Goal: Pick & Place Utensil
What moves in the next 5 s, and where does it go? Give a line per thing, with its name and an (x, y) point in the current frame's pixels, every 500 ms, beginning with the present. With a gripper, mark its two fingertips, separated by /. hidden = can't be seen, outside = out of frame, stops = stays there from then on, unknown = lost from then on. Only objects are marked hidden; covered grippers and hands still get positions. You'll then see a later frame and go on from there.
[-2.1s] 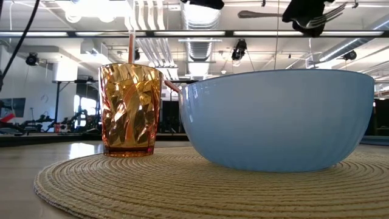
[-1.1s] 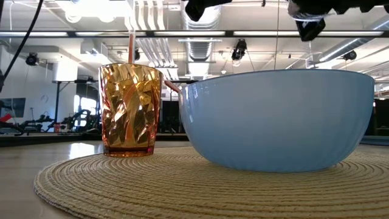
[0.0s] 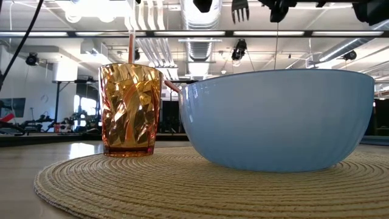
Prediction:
metal fork: (241, 2) (239, 4) (236, 11) (233, 19) (234, 27) (238, 33) (238, 33) (238, 35) (251, 32) (268, 32) (281, 42)
robot's left gripper: outside outside outside outside (244, 4)/(244, 4) (247, 9)/(247, 9) (247, 9)/(247, 9) (247, 10)/(247, 7) (241, 5)/outside outside outside
robot's right gripper: outside outside outside outside outside outside outside outside outside outside (276, 16)/(275, 16)

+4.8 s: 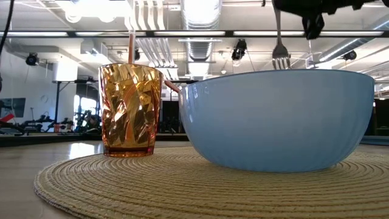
metal fork: (279, 35) (284, 52) (280, 64) (260, 74) (260, 88) (261, 97) hidden hidden hidden hidden hidden
pink utensil: (201, 106) (201, 106) (201, 106) (201, 106) (199, 105) (194, 102) stops
robot's right gripper: (274, 3)/(274, 3) (278, 26)/(278, 26) (271, 40)/(271, 40) (251, 54)/(251, 54) (251, 72)/(251, 72) (251, 81)/(251, 81) (253, 87)/(254, 91) (252, 82)/(253, 90) (261, 73)/(262, 80) (267, 18)/(266, 25) (253, 15)/(253, 17)

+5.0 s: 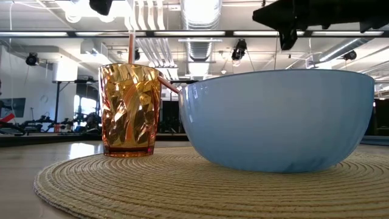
robot's left gripper: outside outside (86, 7)/(86, 6) (82, 28)/(82, 28) (80, 30)/(80, 30) (81, 32)/(81, 32) stops
robot's right gripper: (253, 15)/(253, 17) (254, 4)/(254, 4) (273, 4)/(273, 4) (289, 5)/(289, 5) (296, 32)/(296, 32) (303, 43)/(303, 43) (301, 51)/(301, 51) (301, 58)/(301, 58) stops

